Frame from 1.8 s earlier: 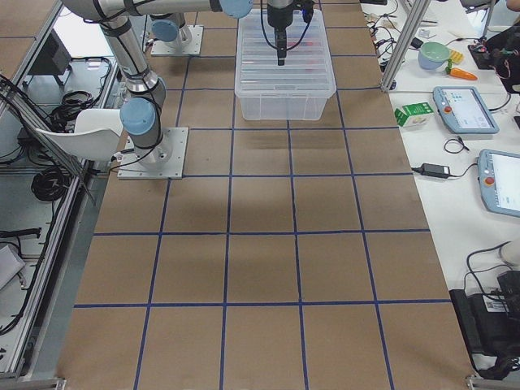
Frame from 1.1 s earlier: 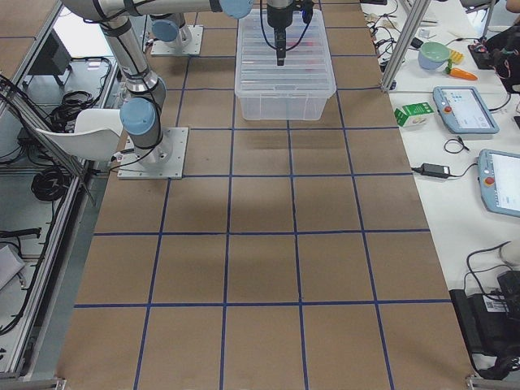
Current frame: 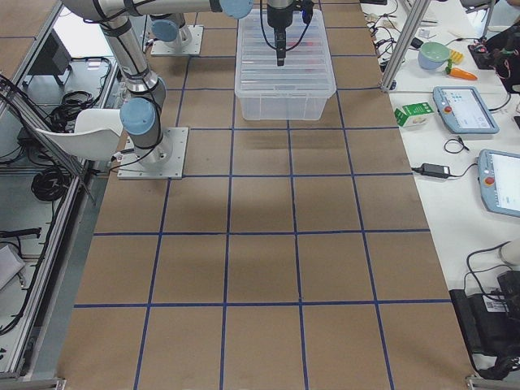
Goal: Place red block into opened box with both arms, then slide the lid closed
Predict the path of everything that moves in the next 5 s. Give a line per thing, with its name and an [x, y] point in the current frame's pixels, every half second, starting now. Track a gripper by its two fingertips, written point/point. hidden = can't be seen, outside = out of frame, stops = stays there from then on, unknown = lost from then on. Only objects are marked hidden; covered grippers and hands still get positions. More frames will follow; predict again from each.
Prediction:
clear plastic box lid: [284, 51] [284, 51] [284, 51] [284, 51] [284, 51] [285, 52] [286, 55] [286, 59] [287, 64] [287, 68] [288, 74]
robot's right gripper: [279, 49]/[281, 66] [279, 49]/[281, 66] [280, 57]/[281, 73] [286, 81]/[287, 96] [287, 90]/[288, 105] [287, 93]/[289, 106] [288, 97]/[290, 108] [290, 103]/[292, 115] [290, 110]/[293, 122] [291, 116]/[293, 128] [290, 122]/[294, 134]

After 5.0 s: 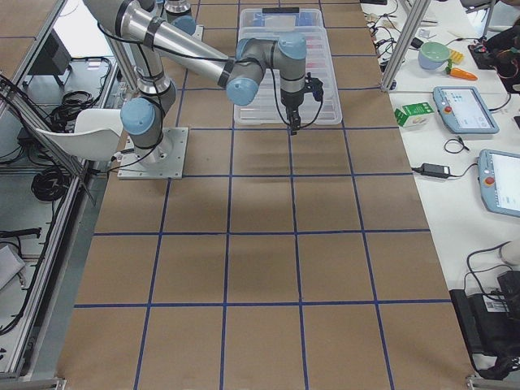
clear plastic box lid: [288, 74] [288, 78] [287, 80] [287, 82] [286, 84] stops
robot's left gripper: outside outside outside/[273, 7] [277, 9]/[276, 16] [276, 15]/[277, 23] [277, 19]/[277, 26] [277, 23]/[277, 27] [279, 22]/[279, 25] [285, 6]/[285, 8] outside outside
robot's right gripper: [290, 122]/[294, 134] [290, 127]/[294, 140] [290, 130]/[294, 142] [290, 131]/[294, 143] [289, 134]/[293, 146] [288, 137]/[292, 150] [288, 136]/[292, 150] [288, 125]/[293, 143] [284, 93]/[287, 112] [285, 64]/[283, 83] [292, 47]/[289, 63]

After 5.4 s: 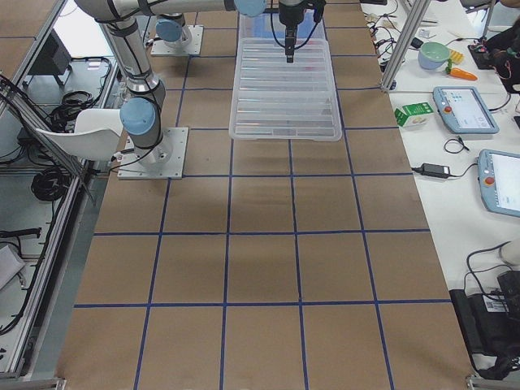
robot's left gripper: [290, 12]/[291, 15] [283, 33]/[284, 36] [281, 42]/[282, 45] [281, 46]/[282, 50] [279, 50]/[280, 54] [278, 52]/[279, 55] [278, 46]/[280, 54] [283, 32]/[285, 41] [285, 5]/[288, 14] outside outside
robot's right gripper: [292, 46]/[290, 62] [293, 46]/[291, 62] [293, 45]/[291, 62] [293, 45]/[290, 62] [293, 46]/[290, 62] [292, 46]/[290, 62] [292, 47]/[290, 63] [292, 48]/[291, 64] [293, 62]/[295, 79] [291, 86]/[294, 105] [285, 118]/[287, 139]

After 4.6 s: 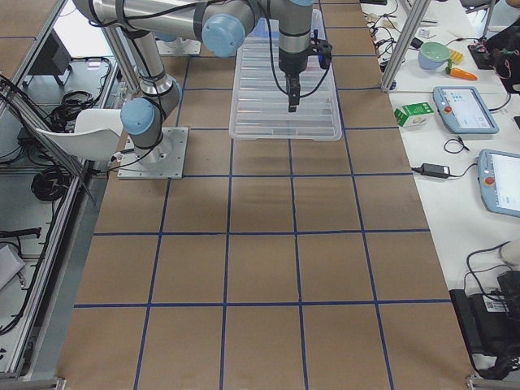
clear plastic box lid: [285, 88] [285, 88] [285, 88] [285, 88] [285, 87] [286, 78] [286, 67] [285, 56] [285, 52] stops
robot's right gripper: [290, 92]/[293, 111] [284, 124]/[287, 145] [281, 143]/[283, 163] [280, 145]/[281, 166] [278, 143]/[279, 164] [281, 133]/[281, 153] [284, 119]/[284, 138] [286, 104]/[286, 122] [284, 96]/[285, 113] [289, 90]/[291, 107] [285, 62]/[286, 79]

